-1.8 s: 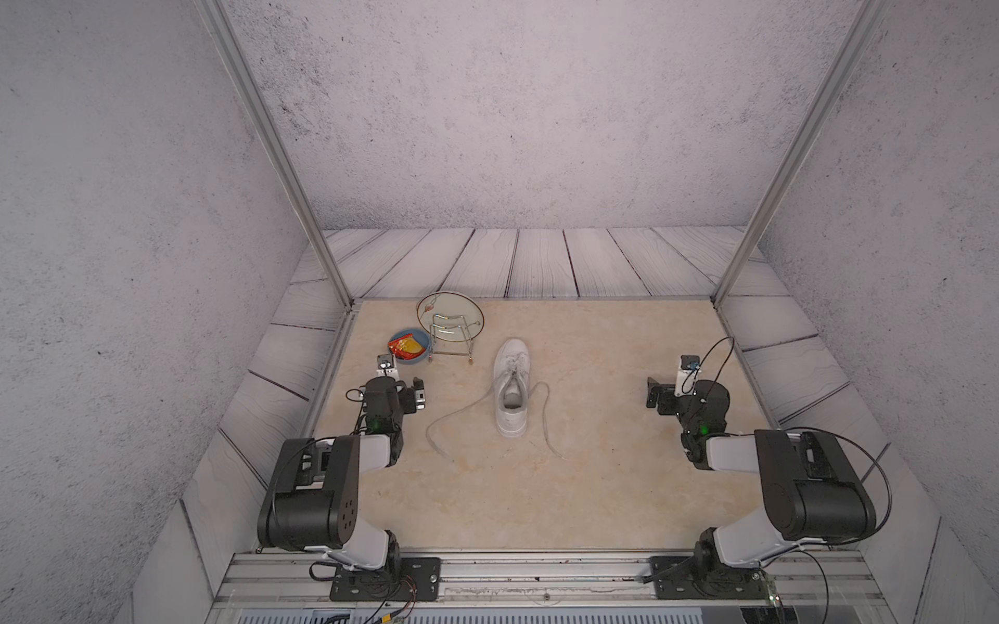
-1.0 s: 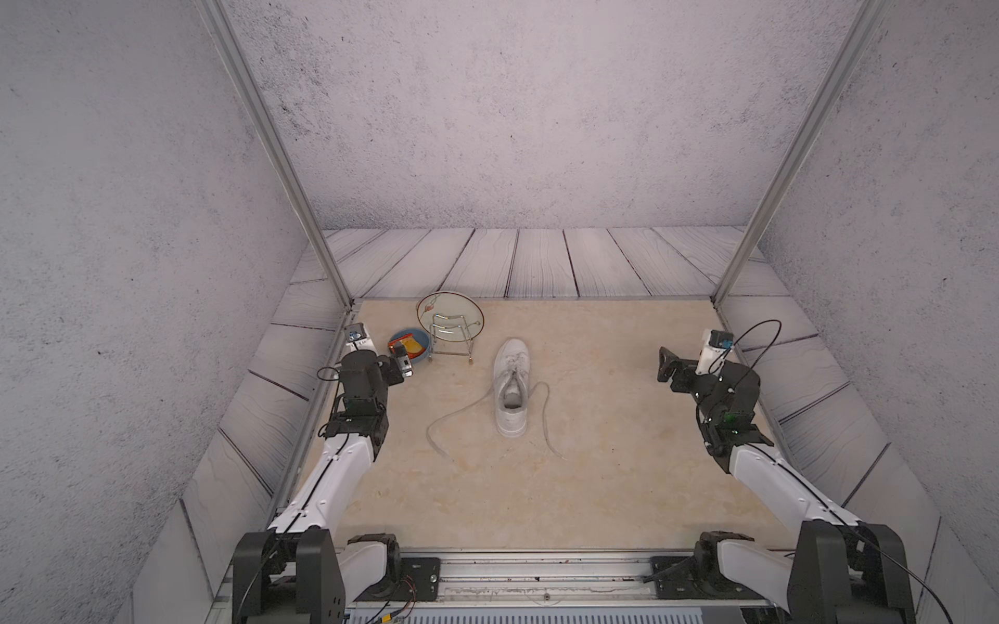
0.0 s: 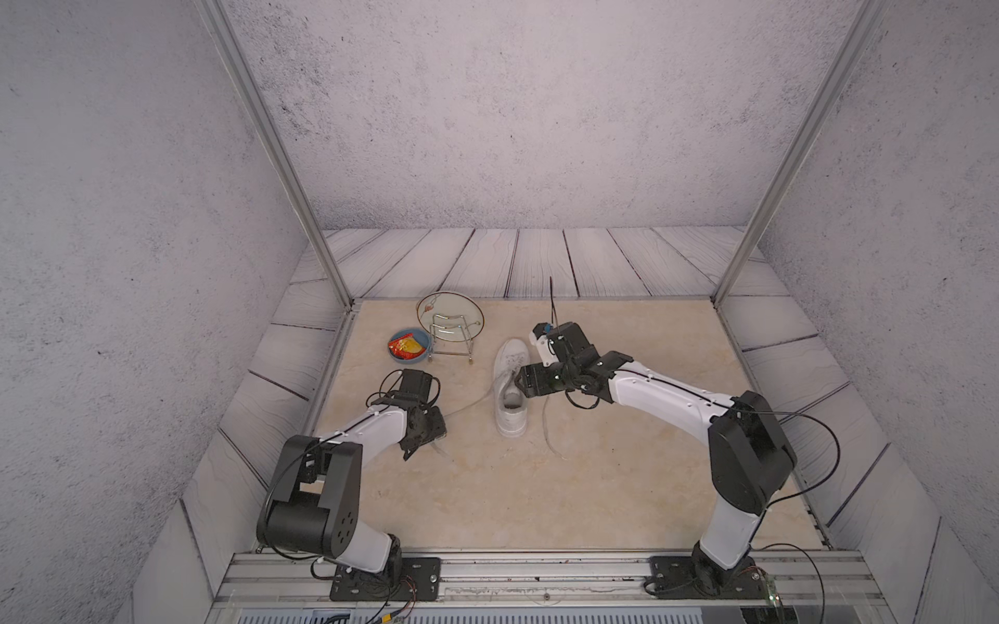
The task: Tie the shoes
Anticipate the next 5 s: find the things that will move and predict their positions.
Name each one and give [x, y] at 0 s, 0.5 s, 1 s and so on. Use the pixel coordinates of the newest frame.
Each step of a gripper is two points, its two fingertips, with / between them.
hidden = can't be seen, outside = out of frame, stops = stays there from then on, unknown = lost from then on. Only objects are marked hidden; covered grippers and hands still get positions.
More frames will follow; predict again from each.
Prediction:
white lace-up sneaker: [512, 387] [512, 388] [519, 396] [526, 410] [531, 420] stops
robot's left gripper: [424, 439]/[440, 432] [425, 421]/[426, 420] [432, 394]/[433, 394] [449, 385]/[450, 385] [451, 375]/[452, 375] [457, 369]/[458, 369] [457, 370]/[458, 370] [466, 366]/[467, 366] [495, 356]/[496, 356] [512, 353]/[512, 353] [521, 354]/[521, 354]
robot's right gripper: [516, 382]/[541, 376] [512, 390]/[526, 386] [530, 393]/[532, 393] [543, 423]/[546, 422] [552, 412]/[573, 404] [554, 439]/[566, 433] [547, 445]/[557, 441] [569, 440]/[570, 440] [599, 440]/[606, 439] [581, 412]/[610, 404] [532, 377]/[545, 364]

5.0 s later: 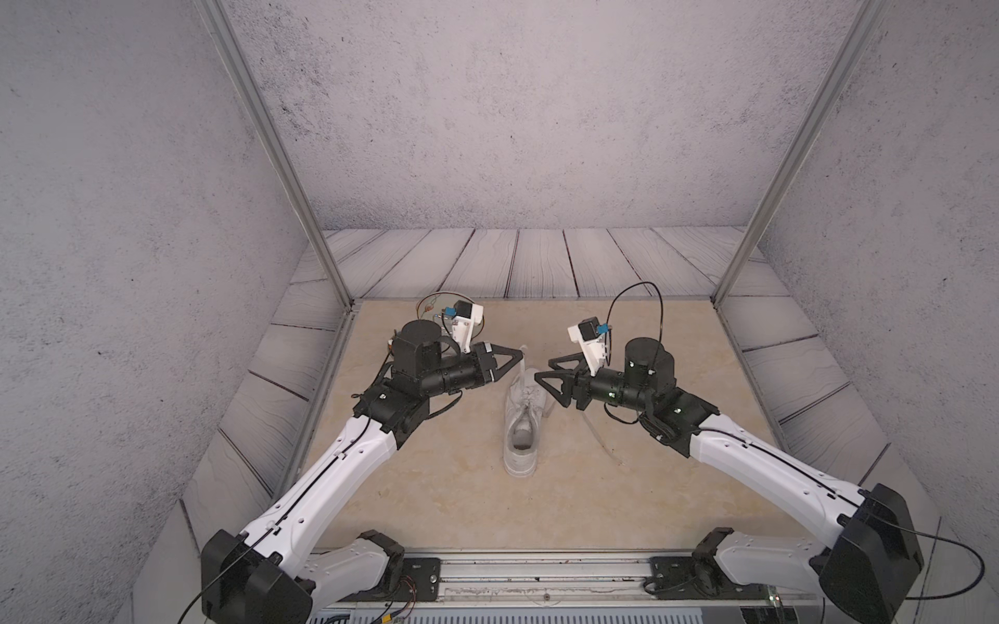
robot's left gripper: [520, 354]/[521, 354] [524, 355]/[525, 355] [500, 346]/[525, 347] [490, 372]/[520, 390] [527, 358]/[548, 385] [551, 368]/[555, 376] [549, 380]/[550, 381] [545, 371]/[545, 371] [537, 372]/[537, 372] stops
robot's right gripper: [535, 376]/[549, 364] [516, 382]/[523, 374] [536, 379]/[536, 378] [556, 357]/[556, 357] [555, 357]/[556, 356] [555, 354]/[556, 354] [566, 343]/[567, 343] [562, 356]/[566, 355] [589, 384]/[612, 377] [599, 428]/[618, 425] [592, 440]/[606, 437]

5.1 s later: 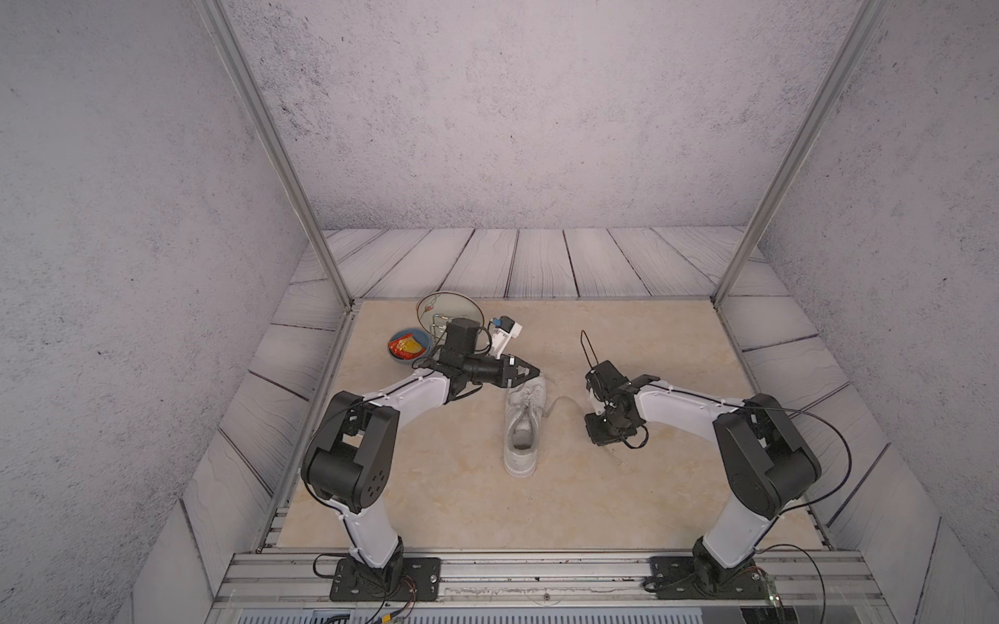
robot's left gripper: [535, 371]/[539, 372] [534, 367]/[540, 370] [535, 370]/[542, 376] [540, 376]/[548, 389] [548, 370]/[555, 384] [555, 365]/[560, 376] stops
robot's right gripper: [594, 440]/[603, 438] [596, 419]/[596, 419] [569, 373]/[569, 373] [557, 347]/[558, 347] [553, 337]/[554, 337] [552, 335]/[552, 335] [558, 329]/[559, 328] [553, 330]/[553, 329] [550, 351]/[561, 346] [578, 379]/[588, 376] [558, 385]/[565, 381]

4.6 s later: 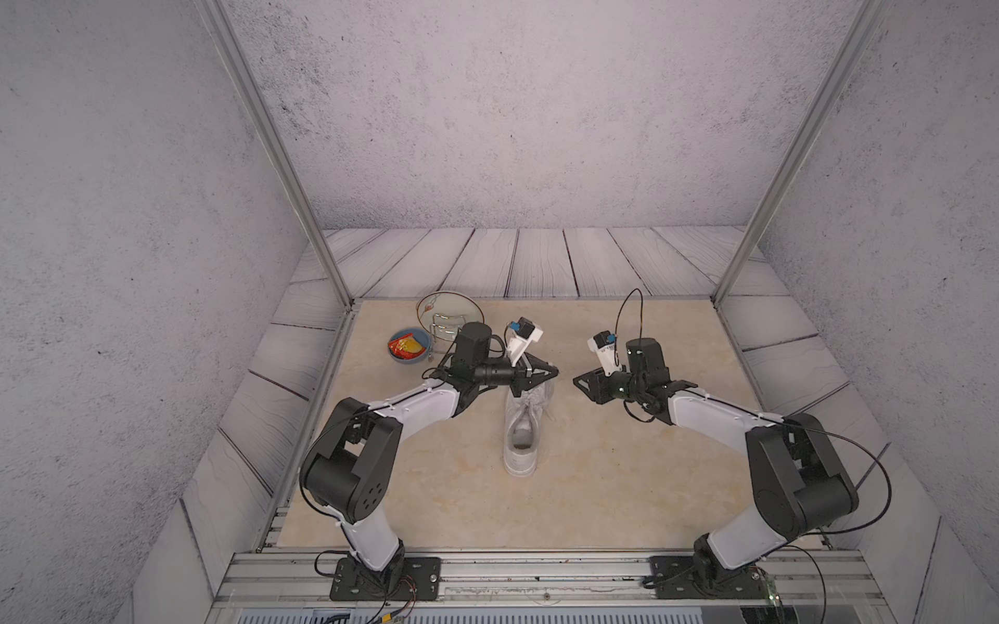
robot's right gripper: [574, 382]/[582, 379] [555, 388]/[562, 384] [547, 391]/[555, 386] [548, 401]/[555, 395] [545, 392]/[550, 387] [554, 390]/[554, 389] [569, 383]/[569, 383] [560, 370]/[560, 370] [552, 362]/[552, 362] [549, 367]/[550, 366] [549, 379]/[555, 373]

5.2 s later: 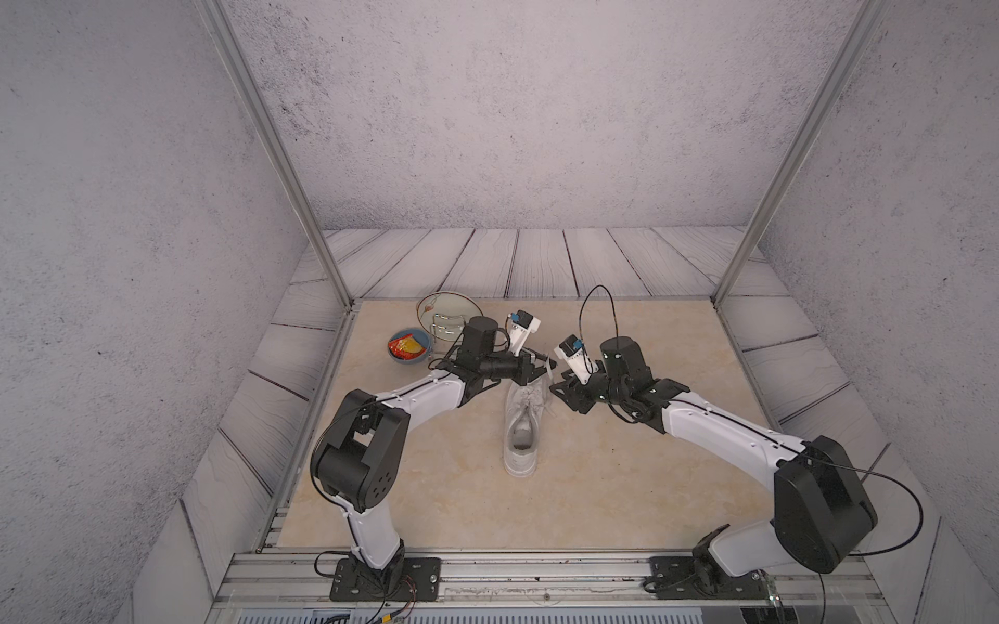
robot's left gripper: [554, 363]/[555, 363] [554, 363]/[555, 363] [555, 363]/[555, 364] [554, 363]/[555, 364] [552, 362]/[553, 362] [549, 361]/[550, 362] [548, 363]/[549, 363] [548, 363]/[549, 364] [548, 365]/[548, 365] [538, 371]/[539, 371] [509, 394]/[524, 399]
robot's right gripper: [550, 389]/[562, 377] [561, 400]/[578, 380] [555, 406]/[567, 396] [547, 408]/[557, 398] [542, 404]/[551, 394] [543, 400]/[544, 398] [550, 401]/[551, 400] [555, 400]/[555, 399] [548, 394]/[550, 392] [560, 396]/[560, 396] [576, 417]/[577, 417]

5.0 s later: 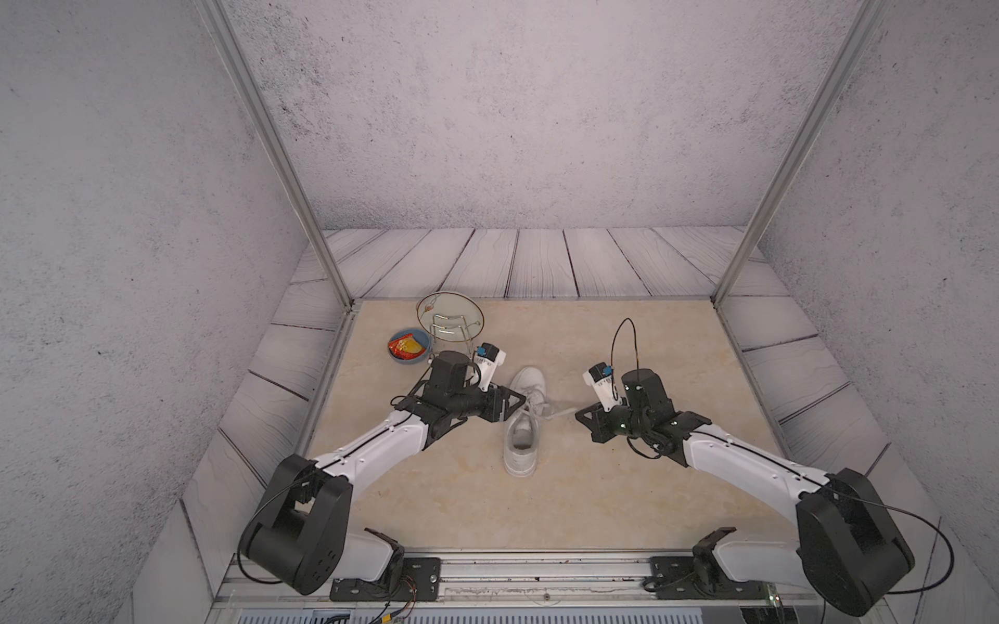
robot's left gripper: [509, 394]/[524, 399] [501, 385]/[519, 389] [523, 388]/[538, 395] [528, 394]/[531, 396] [529, 368]/[529, 369] [498, 358]/[499, 359] [478, 358]/[479, 359] [467, 374]/[469, 374] [439, 390]/[440, 390] stops
robot's right gripper: [576, 417]/[577, 417] [587, 446]/[587, 446] [587, 445]/[588, 445] [588, 444]/[588, 444] [588, 408]/[588, 407] [591, 374]/[592, 374] [621, 373]/[621, 373] [659, 386]/[660, 386] [671, 397]/[671, 397] [688, 407]/[688, 407] [684, 409]/[685, 409]

